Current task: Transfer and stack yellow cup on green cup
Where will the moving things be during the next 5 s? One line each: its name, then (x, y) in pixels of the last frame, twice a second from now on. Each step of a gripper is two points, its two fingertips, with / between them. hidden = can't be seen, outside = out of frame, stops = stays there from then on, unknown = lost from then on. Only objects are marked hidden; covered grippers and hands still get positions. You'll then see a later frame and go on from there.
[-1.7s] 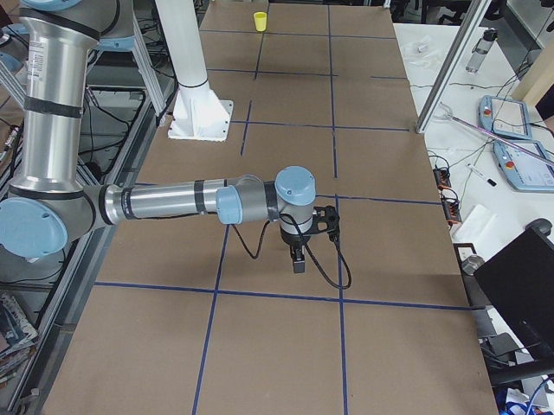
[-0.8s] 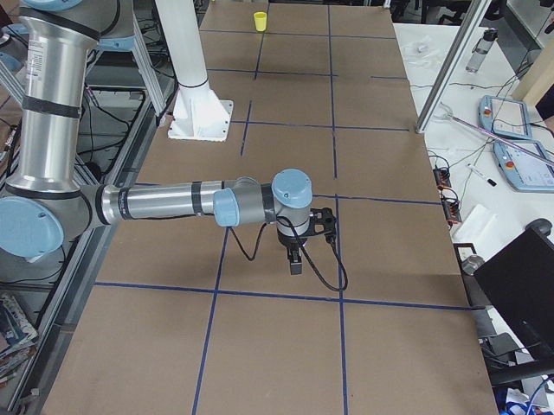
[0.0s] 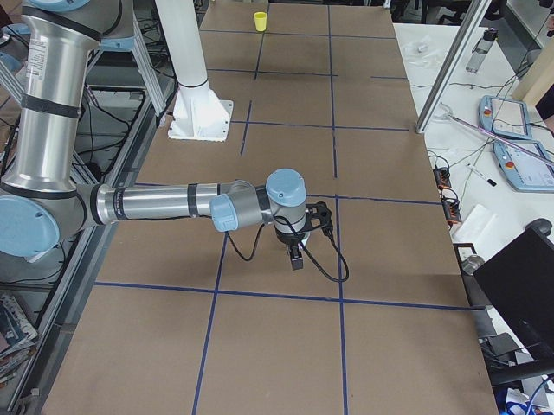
robot's left gripper: outside/(288, 1) (283, 1)/(283, 7) (274, 2)/(273, 9) (271, 7)/(267, 14) (273, 15)/(272, 24) (275, 21)/(279, 32) (275, 24)/(284, 34) (268, 21)/(281, 29) (264, 21)/(277, 26) (260, 23)/(274, 24) (255, 23)/(268, 23)
robot's right gripper: (290, 237)/(296, 264) (289, 231)/(296, 259) (288, 225)/(295, 252) (288, 223)/(296, 249) (288, 223)/(296, 249) (287, 223)/(295, 249) (286, 224)/(292, 251) stops

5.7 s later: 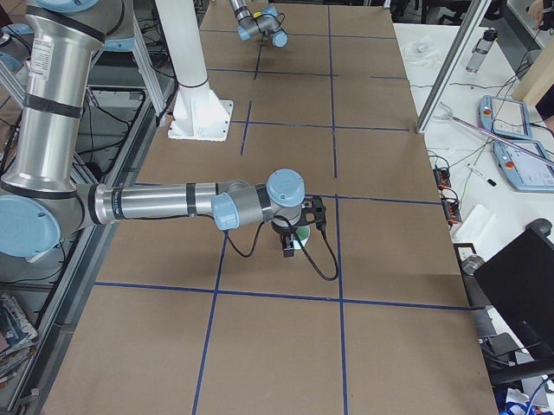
yellow cup: (261, 22) (261, 22) (261, 22) (261, 22) hidden (285, 12) (306, 24) (326, 35) (340, 42) hidden hidden
robot's left gripper: (252, 25)/(265, 25) (250, 22)/(263, 22) (251, 23)/(262, 22) (252, 20)/(261, 20) (260, 12)/(270, 13) (282, 13)/(292, 16) (309, 22)/(318, 27) (326, 36)/(332, 42) (340, 52)/(342, 62) (331, 76)/(328, 84) (314, 92)/(305, 98)
robot's right gripper: (283, 223)/(287, 250) (282, 222)/(287, 249) (283, 219)/(287, 246) (284, 217)/(288, 244) (285, 213)/(290, 240) (287, 208)/(293, 234) (290, 201)/(298, 226) (301, 181)/(311, 204) (313, 143)/(321, 164) (314, 115)/(320, 135) (310, 97)/(313, 117)

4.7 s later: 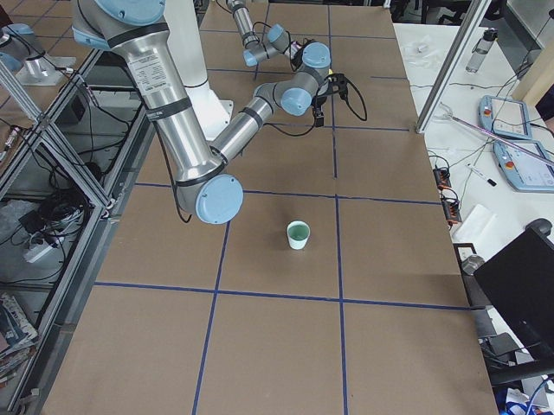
robot's left gripper: (326, 82)/(320, 89) (310, 94)/(300, 100) (299, 99)/(288, 103) (288, 103)/(277, 107) (284, 104)/(272, 108) (283, 104)/(272, 108) stops
robot's right gripper: (313, 107)/(318, 127) (309, 94)/(311, 113) (305, 90)/(306, 109) (296, 89)/(296, 109) (287, 91)/(288, 110) (281, 92)/(282, 111) (279, 94)/(280, 111) (278, 98)/(279, 107) (278, 101)/(278, 103) stops

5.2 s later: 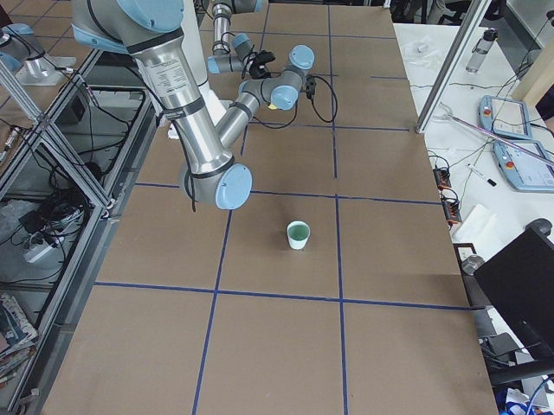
yellow cup: (274, 101) (300, 113) (320, 132) (326, 164) (319, 187) (311, 209) (307, 219) (305, 222) (302, 225) (299, 230) (298, 232)
robot's left gripper: (282, 102)/(268, 107) (282, 101)/(268, 106) (285, 98)/(270, 104) (292, 96)/(279, 102) (306, 95)/(297, 101) (320, 89)/(316, 96) (324, 84)/(322, 91) (324, 84)/(322, 91) (324, 84)/(322, 91) (326, 81)/(324, 88) (333, 61)/(329, 68)
robot's right gripper: (277, 104)/(277, 105) (299, 108)/(299, 109) (318, 139)/(318, 140) (322, 172)/(322, 173) (315, 209)/(315, 210) (307, 221)/(306, 222) (305, 226)/(305, 227) (303, 228)/(303, 229) (301, 229)/(300, 230) (303, 220)/(298, 237) (308, 216)/(304, 239)

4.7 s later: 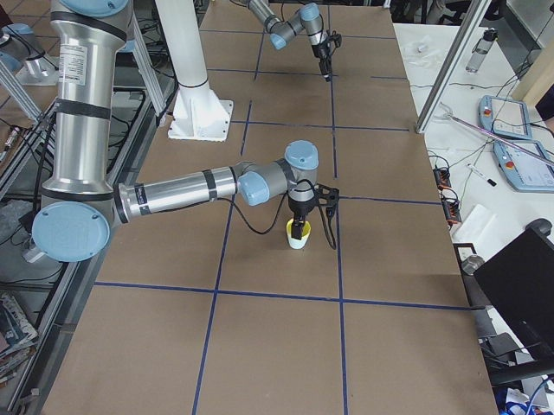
robot's left gripper: (328, 76)/(326, 83) (337, 51)/(333, 58) (346, 14)/(341, 22) outside outside outside outside/(304, 1) outside/(300, 2) stops
robot's right gripper: (304, 216)/(299, 238) (310, 219)/(308, 244) (323, 237)/(324, 263) (329, 243)/(333, 271) (324, 243)/(328, 272) (318, 239)/(320, 268) (306, 237)/(310, 266) (296, 239)/(299, 267) stops

